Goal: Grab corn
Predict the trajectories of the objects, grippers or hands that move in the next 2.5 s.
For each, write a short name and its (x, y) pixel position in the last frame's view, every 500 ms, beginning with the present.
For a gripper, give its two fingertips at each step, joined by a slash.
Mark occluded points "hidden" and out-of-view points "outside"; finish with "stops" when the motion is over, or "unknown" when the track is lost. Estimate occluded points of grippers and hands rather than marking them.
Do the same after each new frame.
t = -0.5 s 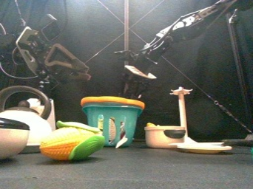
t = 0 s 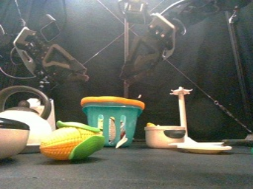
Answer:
toy corn cob: (72, 142) (72, 142) (72, 142) (72, 142) (74, 142) (80, 140)
left gripper: (87, 79)/(86, 71) (85, 80)/(84, 72) (75, 86)/(73, 79) (66, 85)/(64, 77) stops
right gripper: (121, 78)/(127, 86) (144, 88)/(141, 87) (108, 103)/(107, 102) (73, 125)/(82, 123) (69, 148)/(81, 142) (71, 155)/(82, 148)

